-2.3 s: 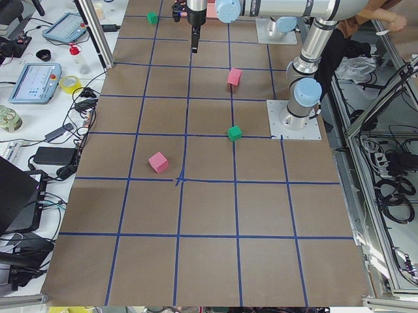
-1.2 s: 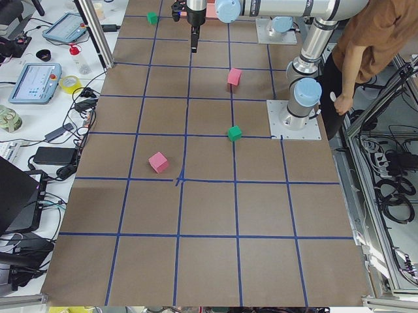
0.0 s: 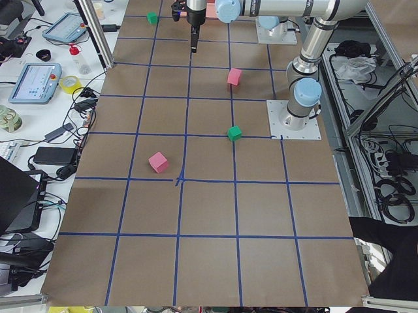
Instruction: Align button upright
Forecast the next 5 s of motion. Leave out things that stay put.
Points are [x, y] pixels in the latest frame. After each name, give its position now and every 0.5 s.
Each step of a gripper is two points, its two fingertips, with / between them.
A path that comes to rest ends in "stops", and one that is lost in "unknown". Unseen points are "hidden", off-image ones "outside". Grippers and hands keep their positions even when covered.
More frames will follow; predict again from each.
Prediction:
robot's right gripper: outside outside [195, 1]/outside [195, 2]/outside [194, 5]/outside [194, 7]/outside [195, 8]/[194, 1] [197, 9]/[196, 5] [197, 8]/[197, 5] outside outside

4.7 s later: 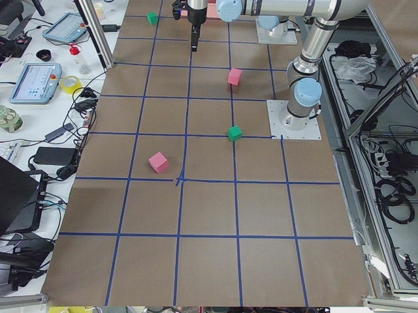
robot's left gripper: [194, 52]/[196, 39] [194, 52]/[196, 40] [194, 52]/[195, 39] [194, 53]/[195, 40] [194, 52]/[196, 39] [194, 53]/[196, 40] [195, 53]/[196, 40] [194, 53]/[196, 40] [194, 52]/[196, 39] [197, 55]/[198, 42] [210, 59]/[211, 46]
robot's right gripper: outside outside [188, 9]/[188, 6] [188, 36]/[188, 32] [189, 52]/[189, 48] [189, 62]/[190, 58] [190, 66]/[190, 62] [190, 67]/[191, 63] [191, 68]/[192, 64] [192, 68]/[193, 62] [190, 57]/[191, 48]

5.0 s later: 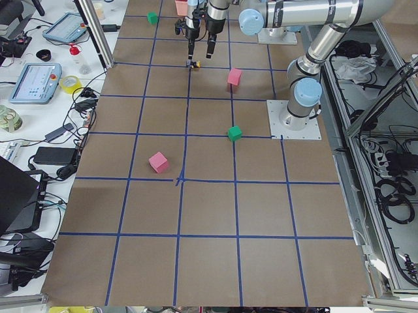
robot's left gripper: [209, 59]/[210, 46] [211, 64]/[212, 51] [207, 58]/[209, 46] [207, 59]/[210, 48] [202, 58]/[206, 47] [199, 60]/[204, 49] [203, 64]/[208, 54] [200, 63]/[204, 52] [197, 68]/[199, 58] [194, 66]/[195, 55] [196, 68]/[196, 59]
robot's right gripper: [190, 58]/[191, 50] [190, 27]/[191, 19] outside stops

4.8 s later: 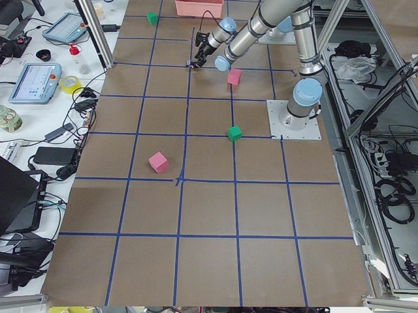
yellow-capped push button: [193, 64] [193, 64] [193, 64] [193, 64] [193, 64] [193, 63] [192, 62] [190, 56] [187, 53] [186, 51] [189, 48]
robot's left gripper: [195, 67]/[196, 58] [197, 69]/[198, 60] [199, 68]/[200, 59] [199, 69]/[200, 61] [198, 67]/[199, 61] [199, 68]/[199, 62] [198, 66]/[199, 62] [195, 58]/[196, 54] [192, 55]/[193, 50] [192, 52]/[193, 47] [196, 47]/[197, 42]

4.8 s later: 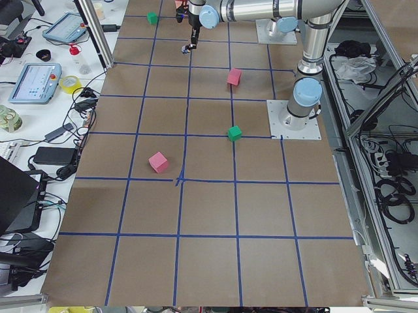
yellow-capped push button: [188, 48] [191, 49] [195, 49] [198, 50] [195, 54] [193, 59] [191, 61] stops
robot's left gripper: [195, 49]/[196, 44] [197, 42]/[197, 36] [200, 42]/[200, 36] [201, 49]/[201, 43] [197, 57]/[196, 52] [194, 59]/[194, 53] [195, 61]/[194, 55] [194, 60]/[194, 52] [190, 51]/[191, 40] [179, 45]/[181, 33] [167, 50]/[170, 37]

